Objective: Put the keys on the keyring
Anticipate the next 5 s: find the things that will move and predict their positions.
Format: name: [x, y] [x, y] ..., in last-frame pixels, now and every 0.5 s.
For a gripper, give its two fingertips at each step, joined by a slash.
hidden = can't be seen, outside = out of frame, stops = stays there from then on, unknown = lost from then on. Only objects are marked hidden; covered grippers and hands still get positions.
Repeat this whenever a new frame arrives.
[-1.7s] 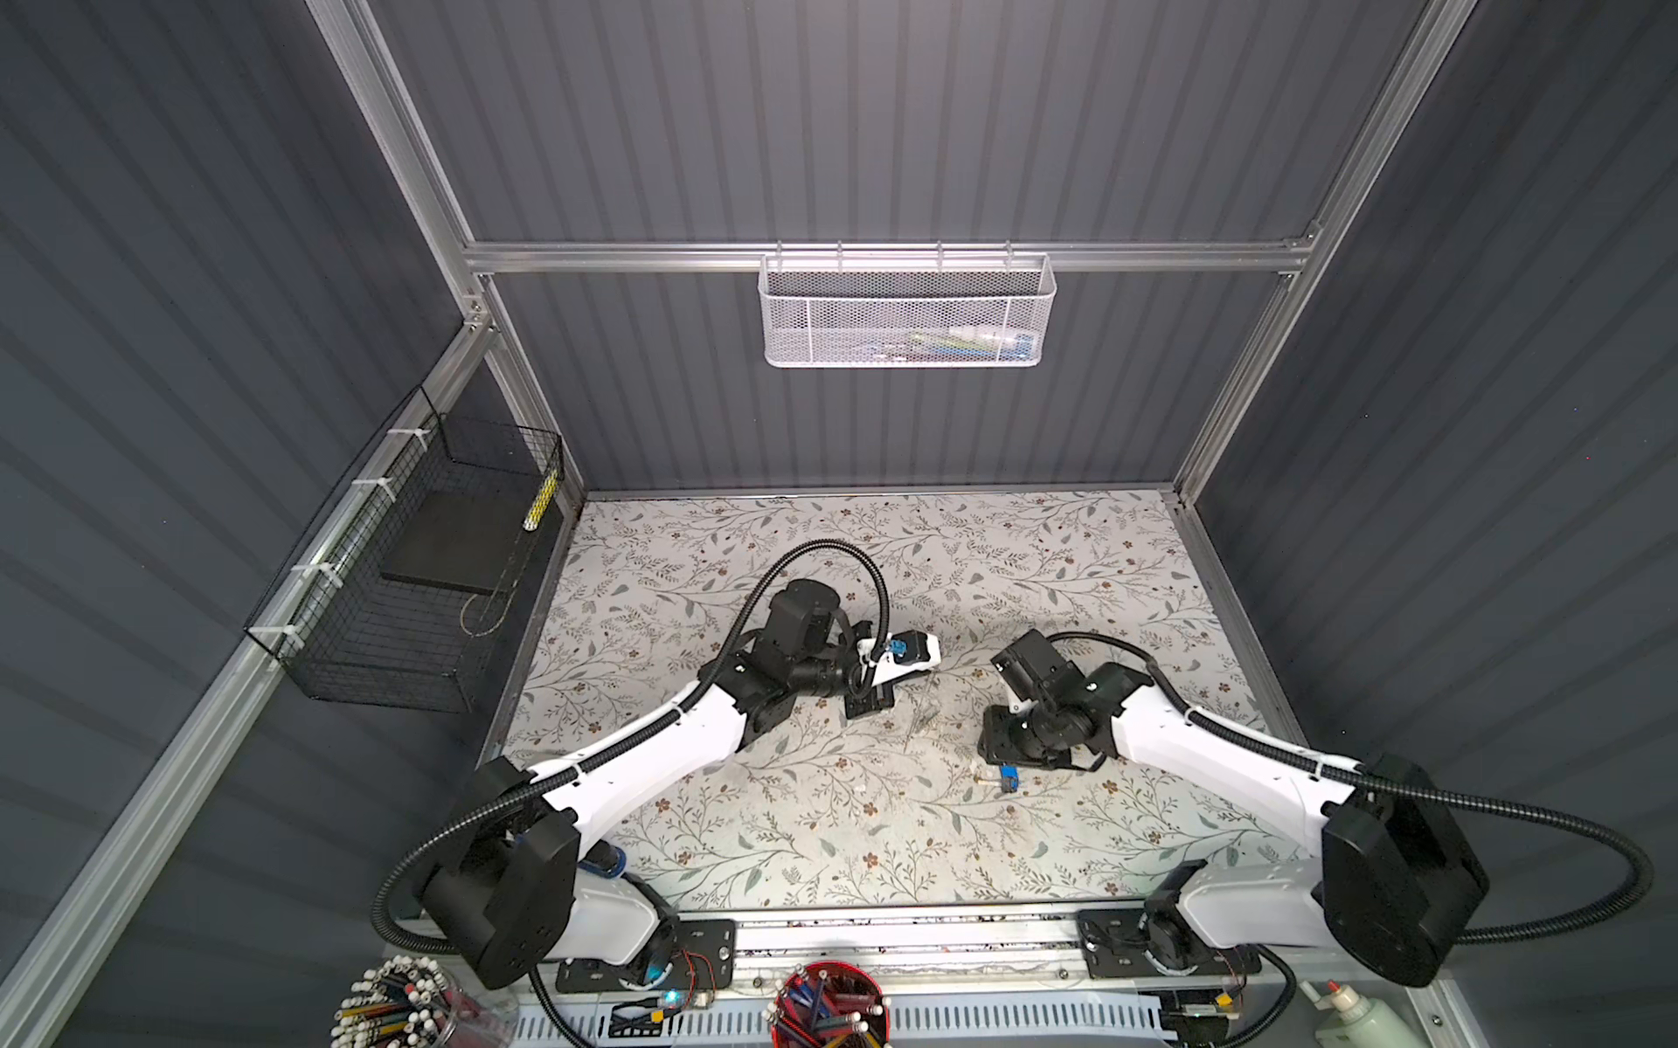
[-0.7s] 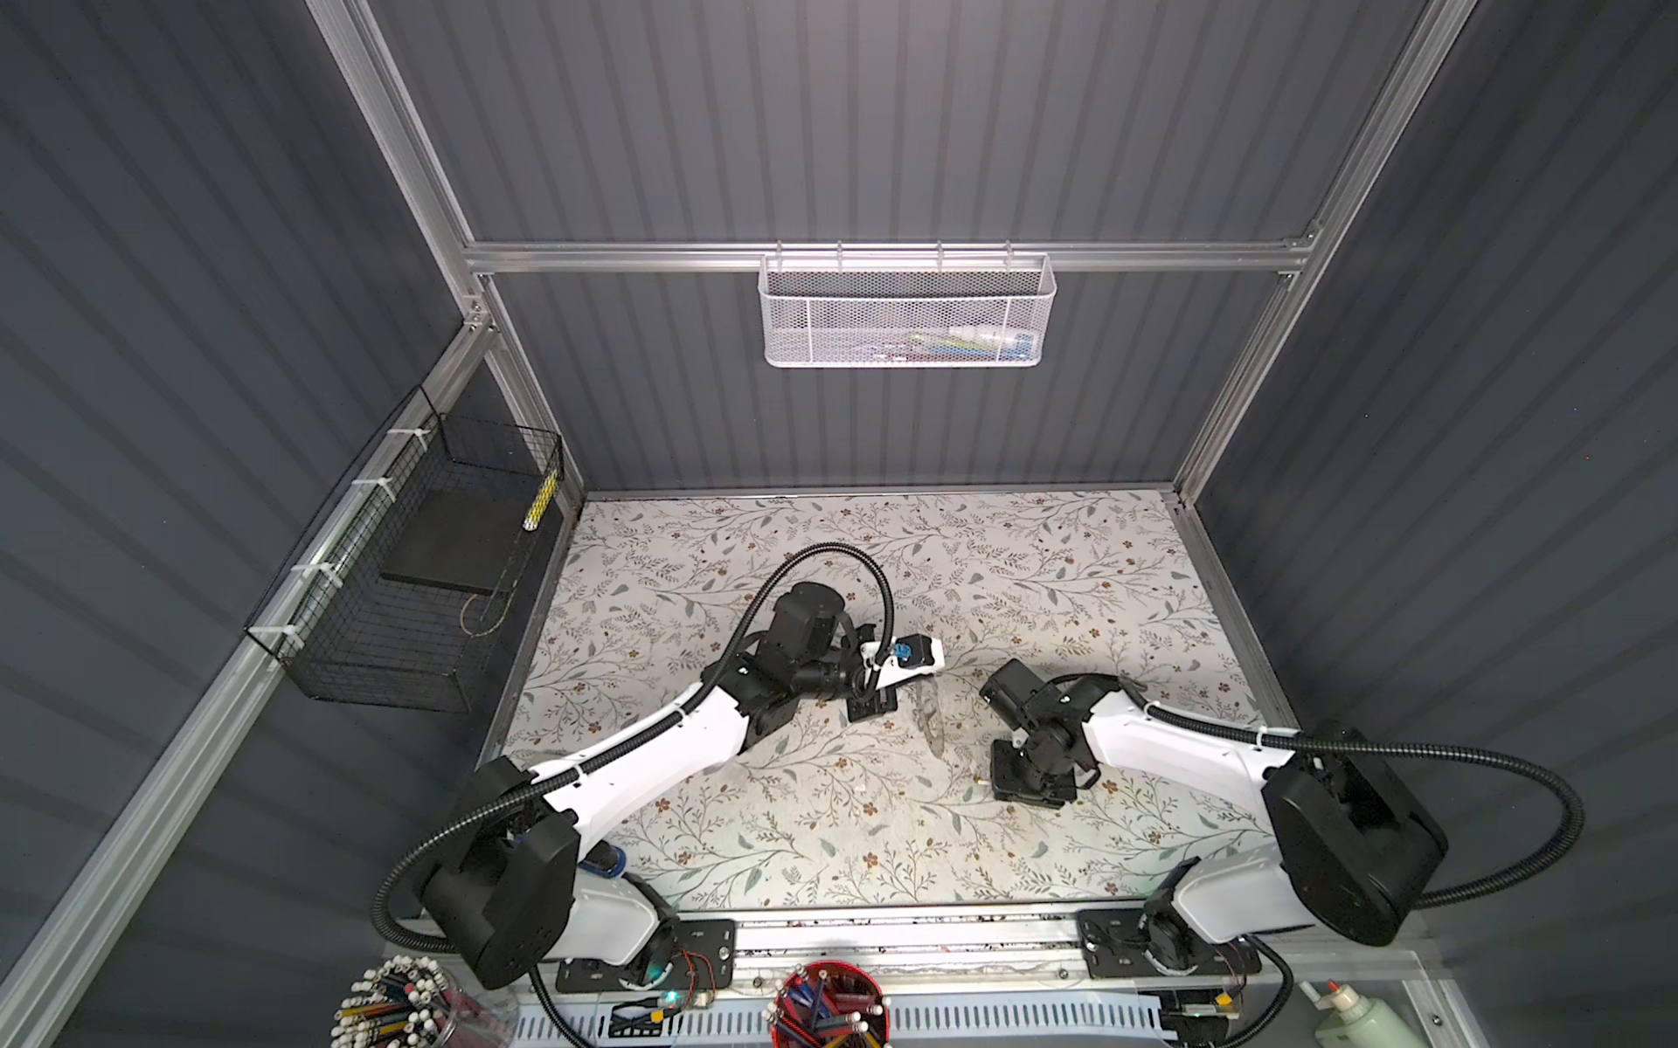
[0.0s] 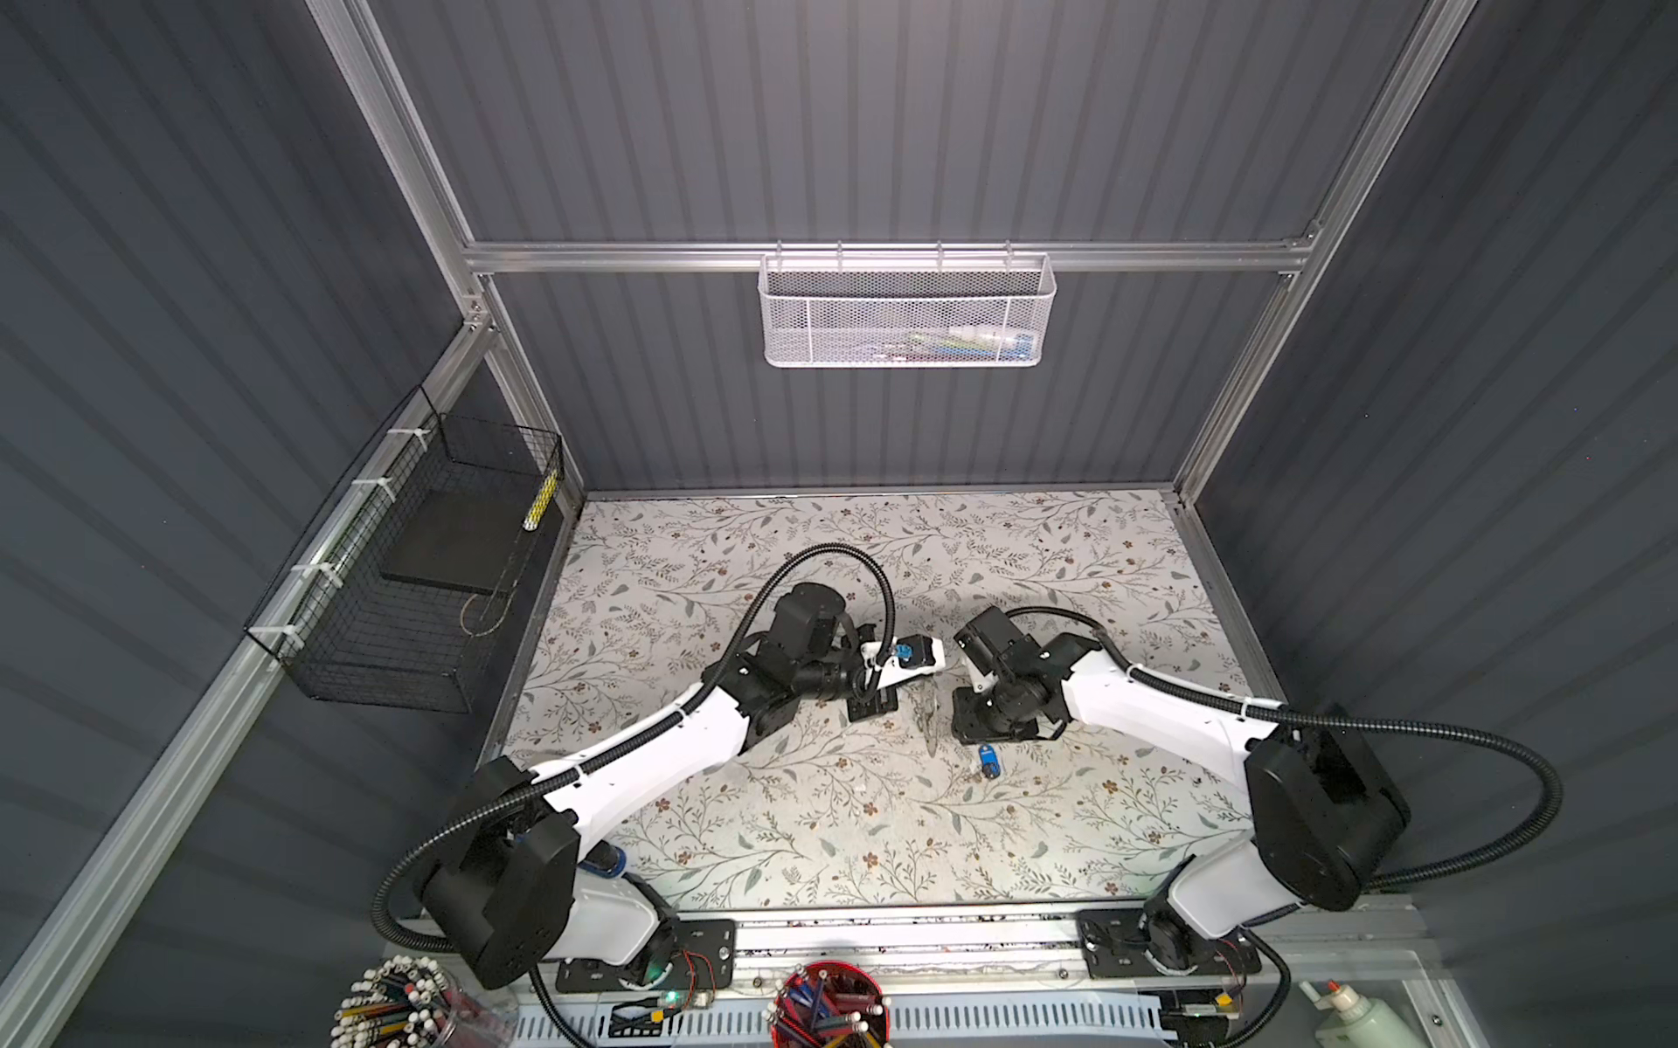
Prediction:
robot's right gripper: [955, 732]/[981, 731] [987, 772]/[1009, 773] [984, 775]/[1004, 776] [984, 776]/[1000, 776] [988, 776]/[995, 776] [994, 780]/[995, 780] [986, 761]/[986, 761] stops

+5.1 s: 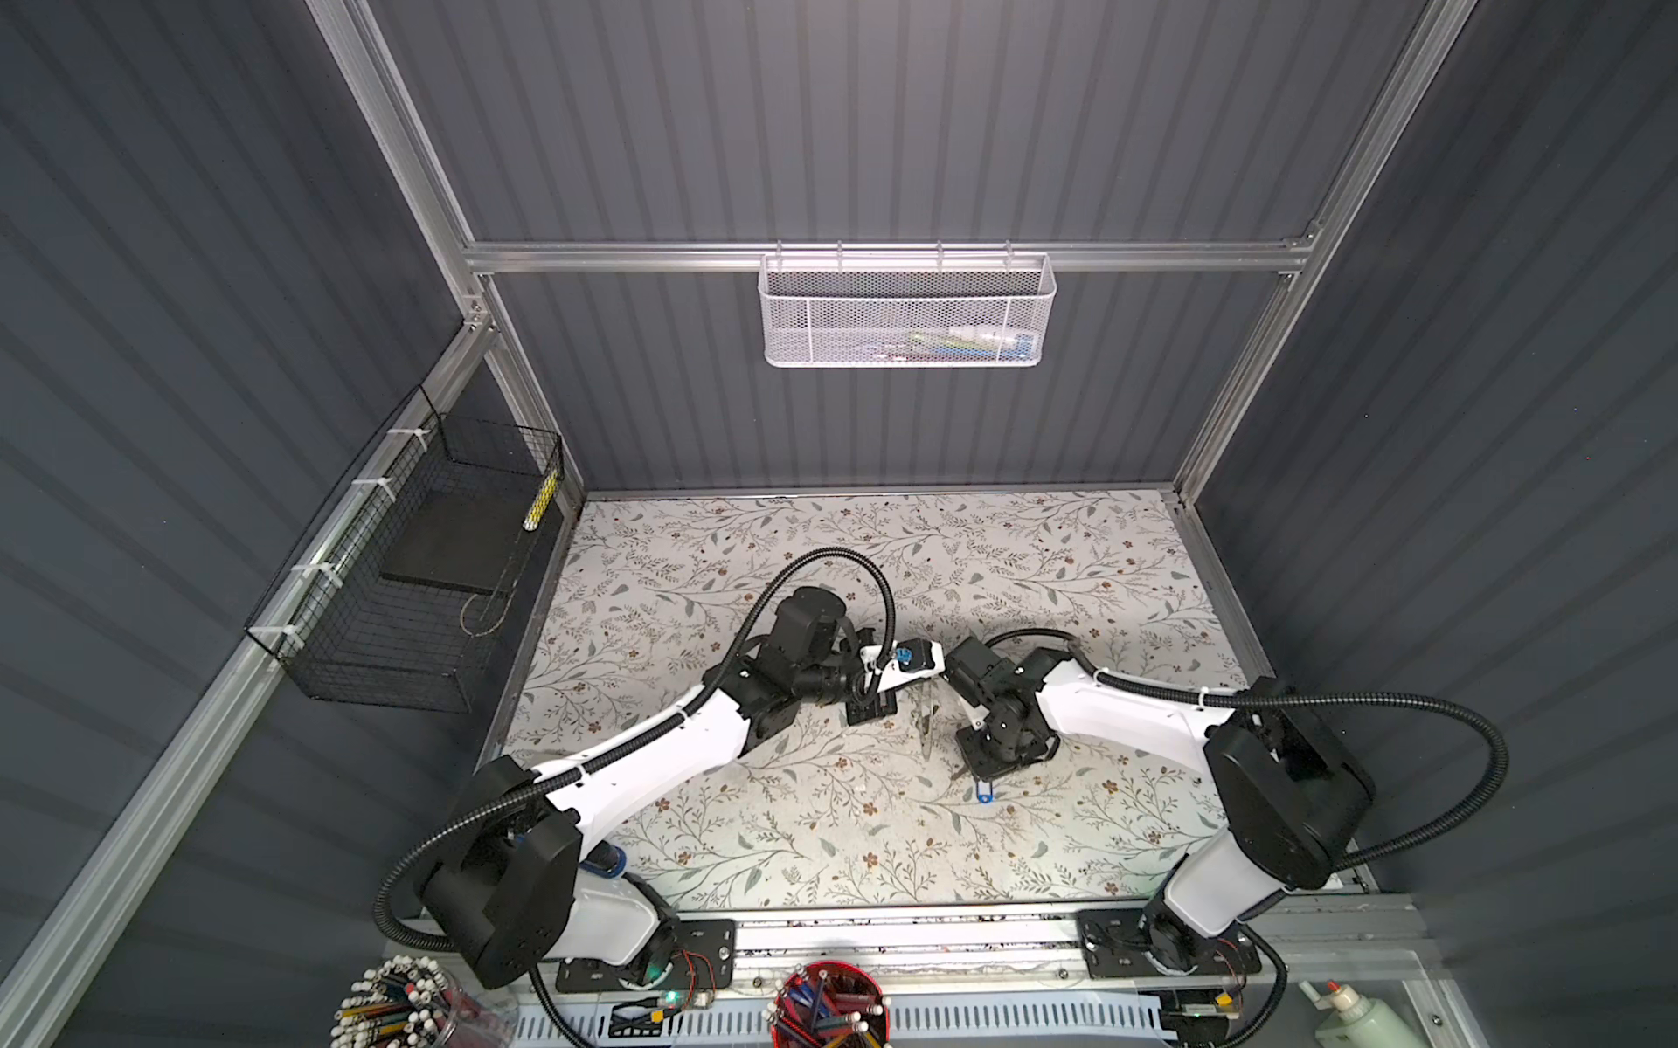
key with blue tag: [983, 789] [983, 789] [986, 789] [975, 741] [951, 723] stops
robot's right gripper: [982, 770]/[994, 766] [985, 771]/[989, 769] [993, 766]/[993, 766] [984, 730]/[984, 730] [952, 712]/[952, 712] stops

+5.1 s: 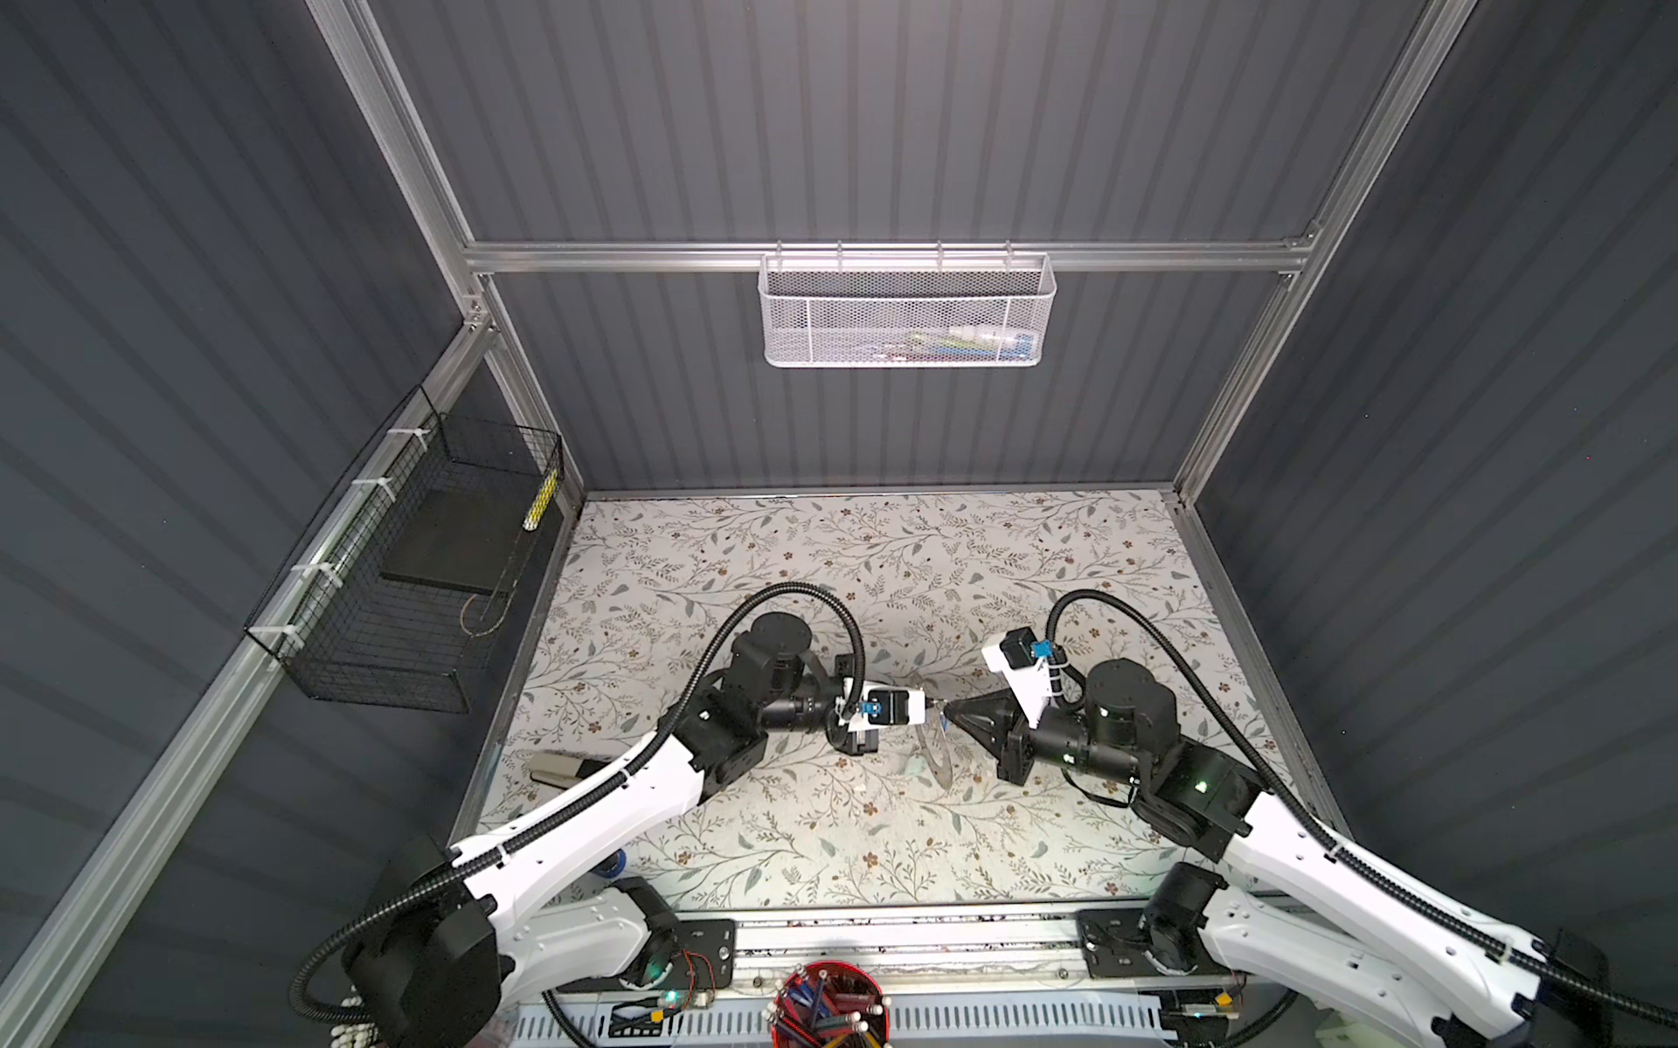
large flat metal keyring: [933, 741] [930, 736] [920, 730] [936, 735] [931, 736] [935, 716] [942, 703] [949, 711] [938, 706] [947, 714] [956, 723]
key with blue tag: [941, 715] [945, 715] [947, 717] [944, 718] [944, 715] [951, 693] [958, 679] [959, 685] [958, 686] [964, 698] [970, 710]
robot's left gripper: [932, 704]/[932, 704] [935, 698]/[936, 698] [937, 694]/[937, 695] [940, 696]/[940, 696] [942, 695]/[942, 696] [946, 660]/[946, 661] [948, 655]/[949, 656] [951, 657]/[951, 658] [952, 654]/[953, 660] [944, 645]/[945, 671] [955, 668]/[954, 692]
robot's right gripper: [948, 708]/[949, 708] [948, 705]/[948, 705] [951, 703]/[951, 703] [953, 705]/[953, 705] [950, 707]/[950, 706] [977, 702]/[989, 682] [974, 674]/[983, 652] [961, 668]/[964, 658] [960, 665]/[960, 665] [968, 686]/[968, 686] [972, 695]/[972, 695]

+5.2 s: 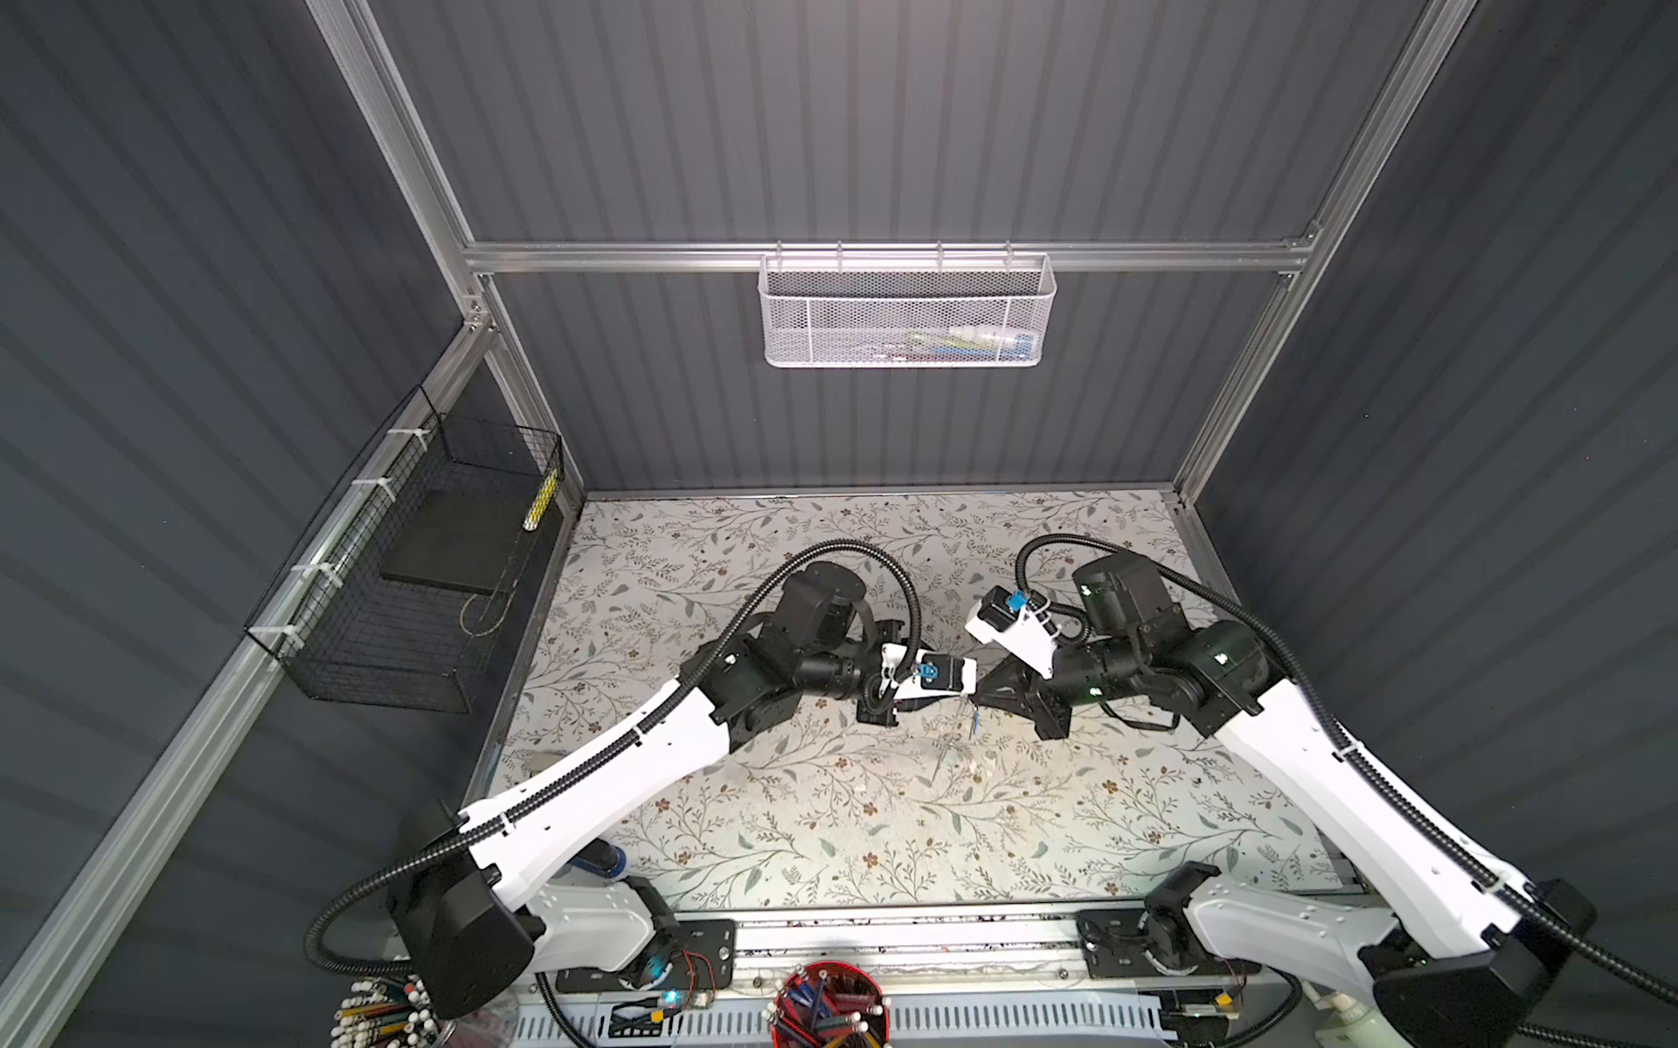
large flat metal keyring: [960, 726] [947, 731] [949, 731] [960, 710] [955, 675] [950, 641] [947, 632] [947, 613] [934, 602] [926, 604] [934, 622]
key with blue tag: [973, 715] [970, 715] [973, 713] [970, 681] [971, 649] [972, 617] [962, 606] [962, 586] [947, 577] [938, 581] [952, 603]
robot's left gripper: [958, 670]/[957, 692] [967, 676]/[966, 690] [968, 683]/[968, 684] [961, 655]/[961, 655] [966, 616]/[966, 617] [962, 590]/[962, 591] [959, 571]/[960, 572] [948, 551]/[949, 552] [940, 535]/[940, 535] [930, 533]/[931, 533] [941, 565]/[941, 566]
robot's right gripper: [972, 697]/[972, 697] [969, 699]/[969, 699] [972, 694]/[973, 691] [998, 686]/[1013, 660] [969, 668]/[986, 639] [954, 631]/[974, 603] [961, 595]/[970, 584] [961, 580]/[962, 578] [948, 566]/[949, 565] [956, 601]/[976, 575] [980, 619]/[992, 598]

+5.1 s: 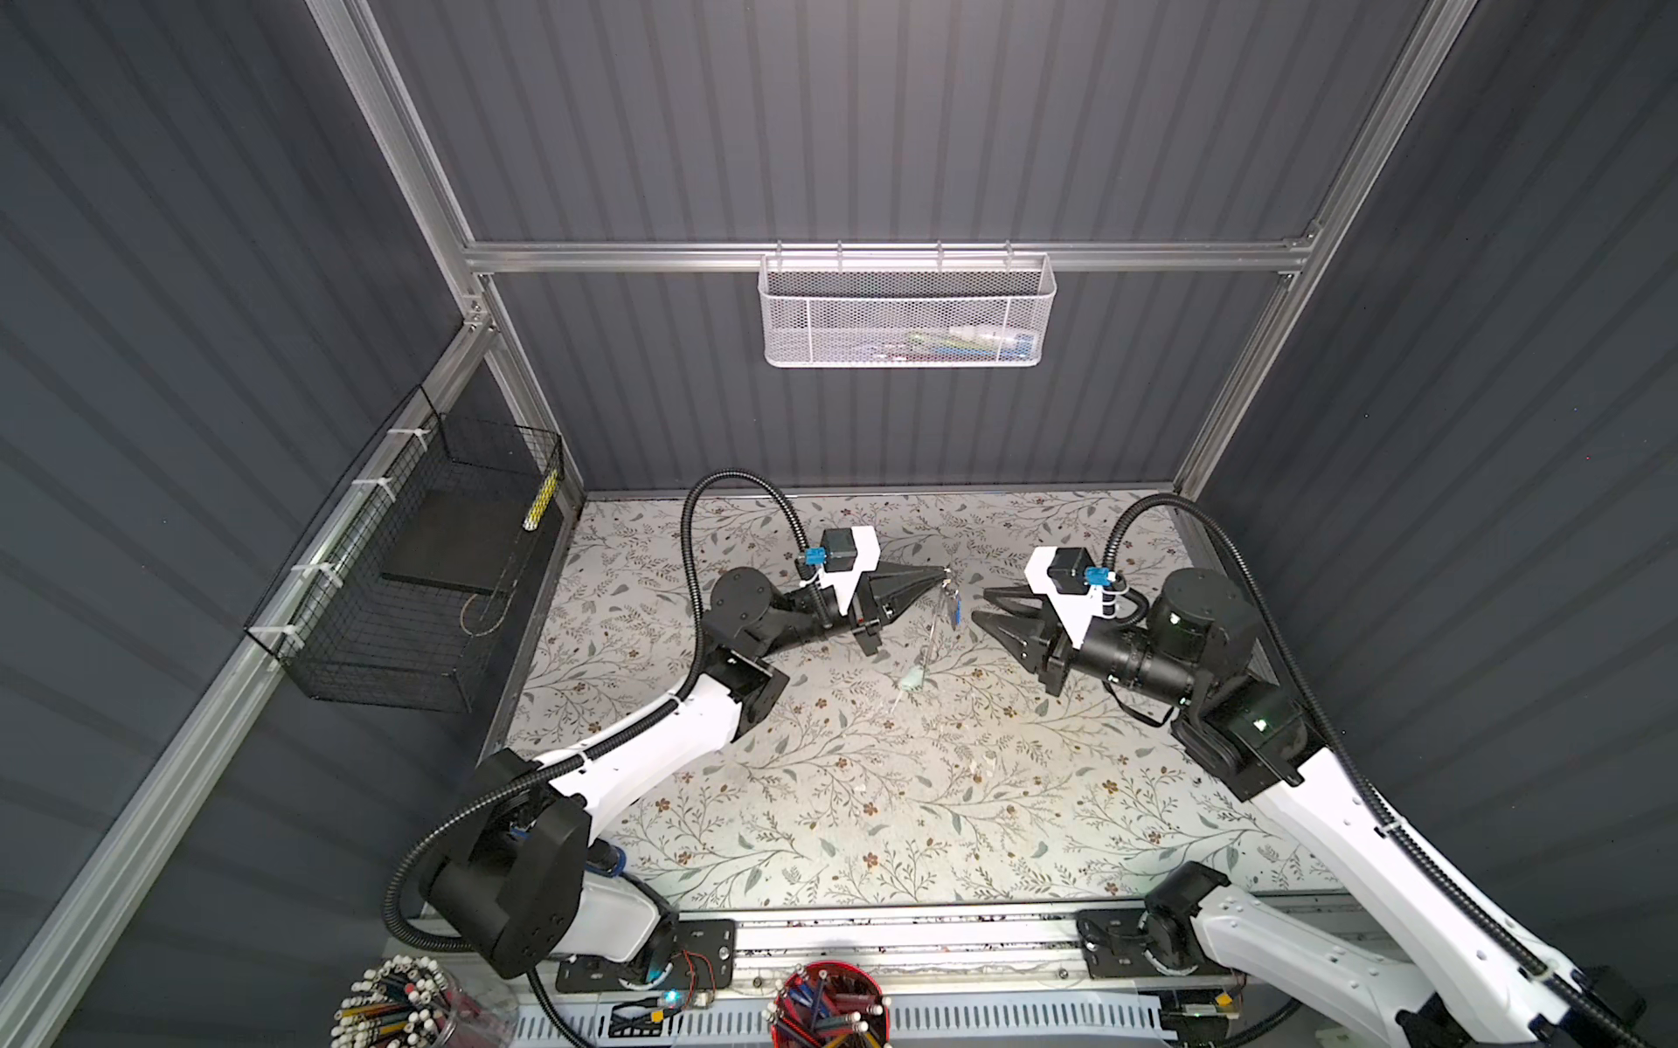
large flat metal keyring: [936, 626] [935, 639] [933, 650] [937, 656] [958, 672] [953, 680] [953, 680] [945, 677] [950, 665] [957, 648] [960, 645]
key with blue tag: [954, 608] [956, 619] [956, 630] [957, 638] [977, 655] [975, 662] [974, 662] [971, 661] [978, 641] [981, 621] [981, 618]
key with pale green tag: [912, 676] [934, 683] [952, 689] hidden hidden hidden hidden [936, 715] hidden hidden hidden
robot's left gripper: [944, 571]/[944, 572] [948, 586]/[948, 587] [950, 591]/[950, 592] [946, 567]/[954, 595] [949, 603]/[951, 627] [960, 616]/[961, 636] [961, 626]/[961, 639] [964, 635]/[964, 636] [961, 622]/[961, 623] [963, 596]/[963, 597] [968, 598]/[968, 598]
robot's right gripper: [974, 614]/[984, 595] [961, 602]/[966, 589] [956, 599]/[957, 596] [966, 605]/[966, 605] [977, 623]/[977, 623] [973, 637]/[973, 637] [971, 638]/[971, 638] [968, 641]/[968, 641] [992, 650]/[1009, 618] [979, 650]/[998, 620] [970, 636]/[989, 610]

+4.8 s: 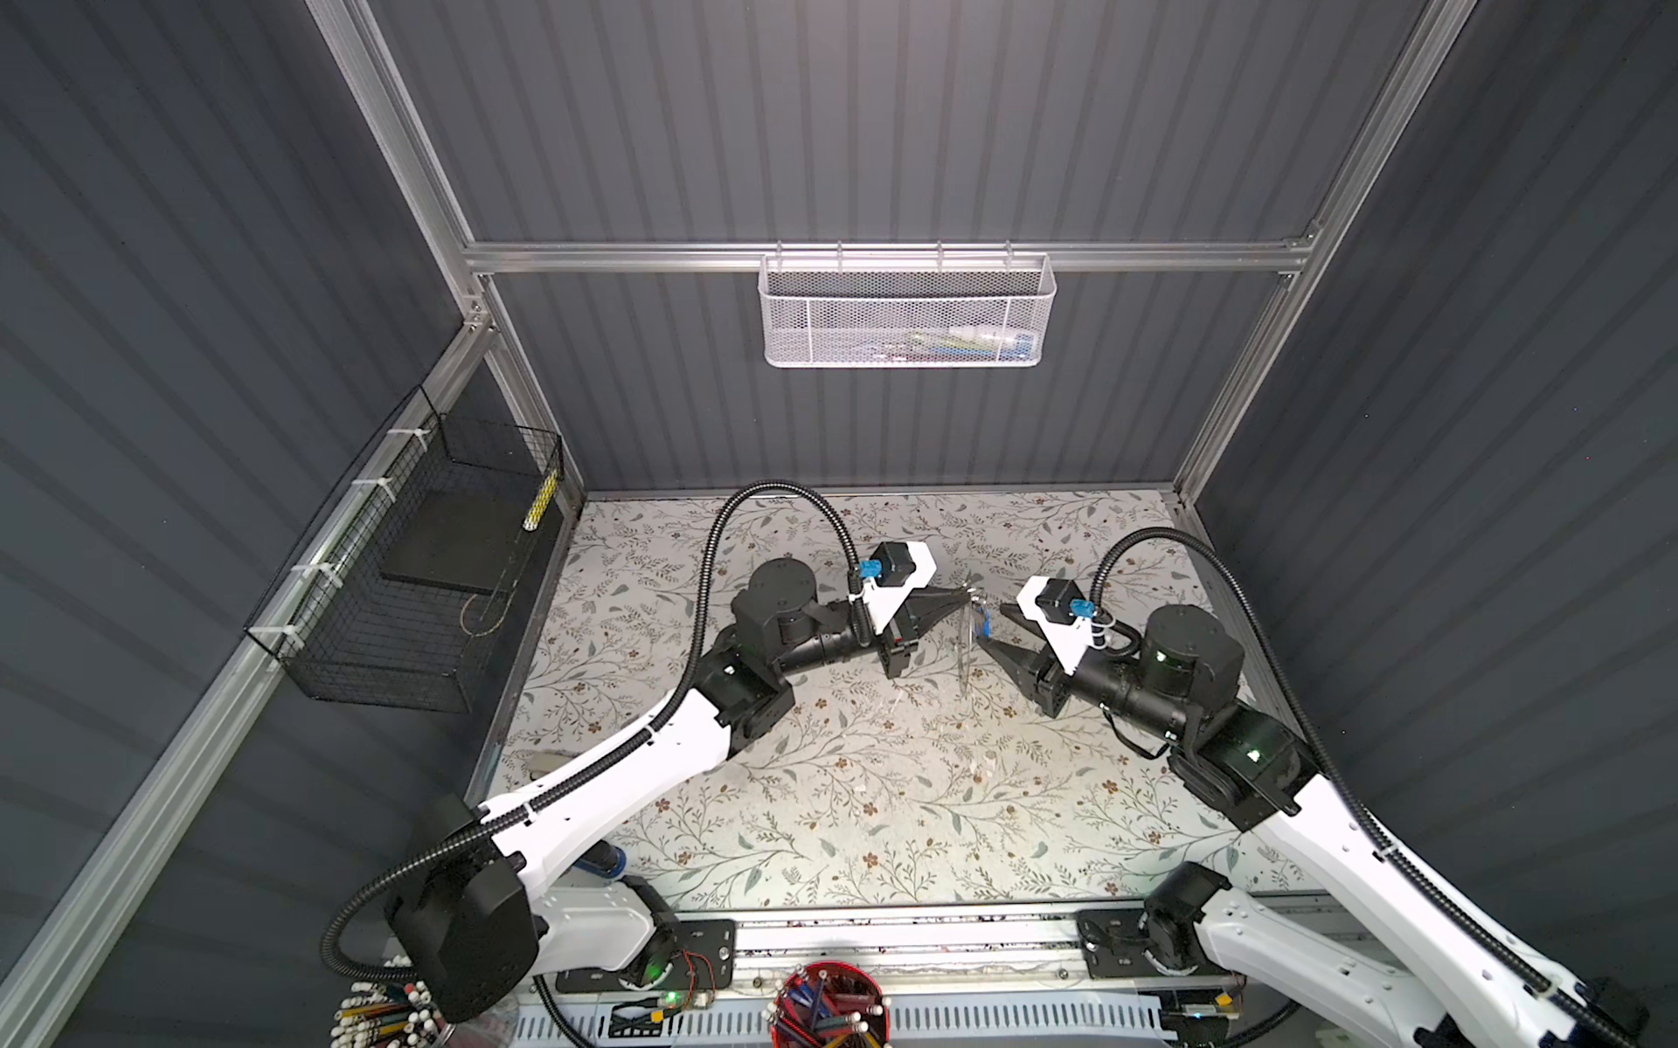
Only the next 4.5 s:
large flat metal keyring: [965, 645] [953, 646] [941, 648] [937, 654] [966, 677] [976, 694] [986, 700] [998, 701] [992, 712] [983, 718]
key with blue tag: [981, 618] hidden hidden hidden [1004, 665] [1001, 670] [1004, 678] [1012, 683] [1019, 693] [1023, 701]
key with pale green tag: hidden hidden hidden [849, 692] hidden [923, 728] hidden hidden hidden hidden
robot's left gripper: [966, 595]/[967, 595] [970, 599]/[970, 600] [969, 594]/[970, 595] [968, 600]/[969, 600] [991, 631]/[991, 632] [996, 643]/[996, 644] [996, 649]/[996, 649] [994, 633]/[997, 658] [981, 621]/[986, 651] [1002, 657]/[1003, 682]
robot's right gripper: [979, 638]/[1000, 609] [975, 620]/[984, 609] [973, 617]/[974, 616] [957, 643]/[969, 623] [1008, 665]/[1025, 635] [1011, 654]/[1019, 635] [1004, 651]/[1008, 642] [1002, 653]/[1002, 653] [1013, 666]/[1013, 666] [1014, 678]/[1014, 677]

